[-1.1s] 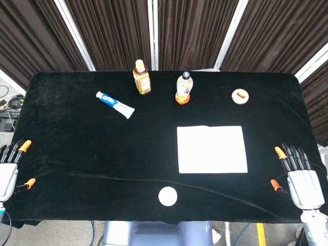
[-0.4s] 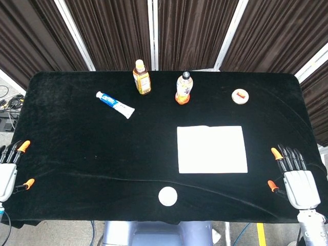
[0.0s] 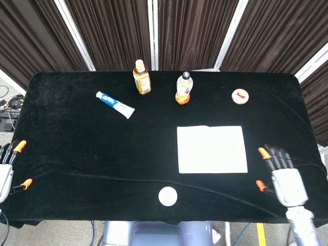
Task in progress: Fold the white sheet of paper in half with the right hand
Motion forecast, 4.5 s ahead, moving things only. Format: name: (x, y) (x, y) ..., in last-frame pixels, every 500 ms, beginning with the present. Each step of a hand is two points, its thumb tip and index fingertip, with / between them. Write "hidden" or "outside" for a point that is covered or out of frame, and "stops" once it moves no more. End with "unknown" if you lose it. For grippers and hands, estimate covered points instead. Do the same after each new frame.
white paper booklet: (212, 149) (212, 149) (212, 149) (212, 149) (212, 149) (212, 149) (214, 147) (218, 144) (225, 145) (226, 147)
left robot hand: (31, 180)/(25, 141) (30, 178)/(24, 140) (31, 178)/(24, 139) (31, 178)/(26, 139) (32, 178)/(26, 139) (32, 178)/(27, 140) (33, 178)/(27, 140) (34, 178)/(28, 140) (37, 179)/(32, 141) (40, 179)/(37, 141)
right robot hand: (257, 181)/(259, 149) (209, 184)/(208, 153) (191, 180)/(189, 150) (189, 176)/(188, 147) (188, 173)/(188, 144) (187, 173)/(188, 146) (192, 168)/(194, 141) (200, 160)/(204, 135) (221, 164)/(224, 138) (240, 178)/(241, 148)

